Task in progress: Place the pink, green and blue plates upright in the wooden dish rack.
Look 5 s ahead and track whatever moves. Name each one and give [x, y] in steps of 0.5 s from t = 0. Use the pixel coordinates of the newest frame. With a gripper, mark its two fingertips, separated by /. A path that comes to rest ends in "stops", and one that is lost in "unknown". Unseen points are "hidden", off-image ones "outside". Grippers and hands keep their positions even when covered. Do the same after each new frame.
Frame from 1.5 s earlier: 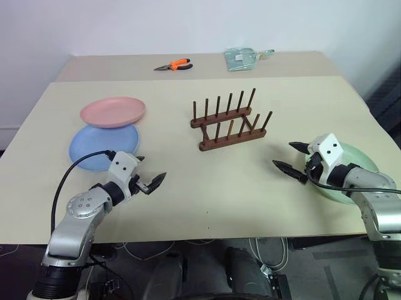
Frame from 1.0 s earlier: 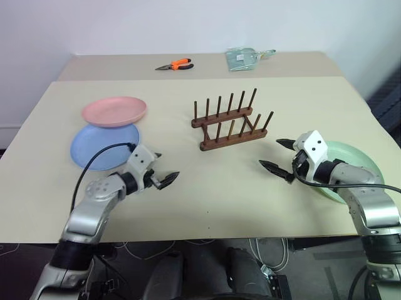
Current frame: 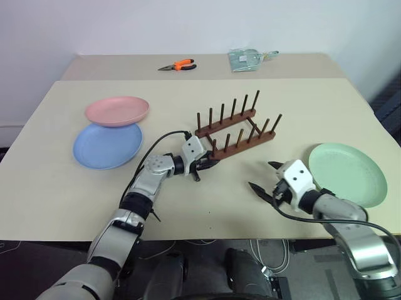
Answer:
pink plate: [117, 111] [117, 111] [117, 112] [117, 112] [115, 112] [115, 112] [149, 108] [217, 101] [214, 97] [214, 97] [218, 87]
left gripper: [221, 160]/[212, 151] [216, 162]/[209, 155] [212, 164]/[206, 158] [195, 149]/[187, 146] [137, 99]/[111, 104] [96, 114]/[89, 122] [130, 99]/[127, 105] [174, 66]/[172, 73] [173, 80]/[172, 87] [180, 99]/[178, 104] [198, 100]/[195, 105]
right gripper: [248, 182]/[268, 162] [251, 174]/[266, 160] [254, 166]/[264, 158] [252, 158]/[259, 152] [235, 170]/[248, 152] [230, 168]/[245, 149] [225, 153]/[240, 129] [220, 124]/[234, 90] [225, 131]/[235, 98] [229, 138]/[238, 108] [231, 137]/[240, 106]

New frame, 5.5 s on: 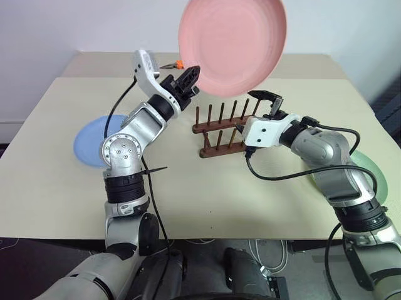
pink plate: [232, 39] [224, 55] [246, 54] [254, 62] [266, 67] [270, 82] [276, 74] [283, 65] [283, 76] [282, 88] [278, 97]
green plate: [348, 176] [347, 175] [347, 175] [347, 175] [347, 175] [348, 176] [348, 176] [348, 175] [347, 175] [350, 173] [353, 166]
left gripper: [199, 66]/[197, 73] [194, 74]/[194, 79] [212, 74]/[211, 79] [210, 109]/[205, 106] [209, 150]/[198, 136] [215, 180]/[204, 159] [221, 178]/[209, 159] [217, 166]/[204, 152] [218, 161]/[204, 148] [230, 172]/[218, 154] [234, 176]/[223, 157]
right gripper: [235, 124]/[247, 92] [240, 123]/[247, 93] [244, 117]/[246, 99] [254, 105]/[255, 96] [263, 97]/[266, 93] [268, 101]/[273, 99] [275, 92]/[280, 90] [282, 85]/[287, 84] [281, 94]/[286, 93] [289, 113]/[294, 111] [309, 144]/[315, 140]

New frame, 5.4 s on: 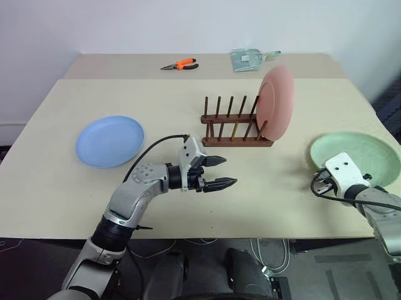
wooden dish rack: [238, 125] [237, 125] [237, 125] [235, 125] [232, 124] [232, 124] [233, 124] [231, 124] stops
pink plate: [275, 103] [274, 103] [274, 103] [271, 102] [269, 101] [268, 101] [271, 101] [268, 101] [268, 101] [266, 101] [264, 100]
green plate: [355, 161] [372, 64] [272, 41] [242, 76] [239, 101] [239, 101] [241, 102] [238, 101] [239, 101] [237, 101] [235, 101]
blue plate: [110, 142] [108, 142] [108, 142] [105, 143] [103, 144] [102, 143] [106, 133] [165, 77] [175, 69] [185, 67] [197, 67]
left gripper: [237, 180]/[227, 160] [229, 174]/[217, 154] [203, 161]/[189, 144] [198, 157]/[184, 141] [194, 152]/[179, 137] [89, 124]/[71, 136] [89, 146]/[82, 152] [130, 80]/[129, 87] [135, 56]/[123, 66] [156, 107]/[138, 106] [182, 163]/[161, 148]
right gripper: [325, 169]/[332, 164] [343, 77]/[351, 75] [270, 18]/[275, 16] [242, 39]/[247, 38] [241, 44]/[262, 43] [194, 117]/[211, 76] [182, 131]/[195, 93] [178, 138]/[181, 102] [175, 124]/[173, 111] [182, 87]/[184, 83] [190, 57]/[195, 58]

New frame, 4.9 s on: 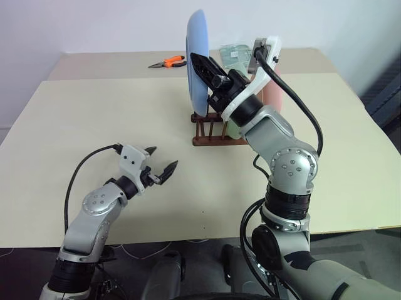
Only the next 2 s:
pink plate: [264, 100] [264, 100] [266, 101] [269, 101] [272, 102]
blue plate: [197, 63] [203, 87] [207, 95] [210, 99] [212, 103]
left gripper: [178, 160]/[157, 147] [185, 165]/[165, 150] [180, 166]/[160, 152] [173, 168]/[153, 154] [166, 170]/[145, 156]
right gripper: [190, 53]/[195, 54] [195, 68]/[200, 69] [220, 93]/[228, 89] [249, 119]/[262, 110] [279, 146]/[296, 131]

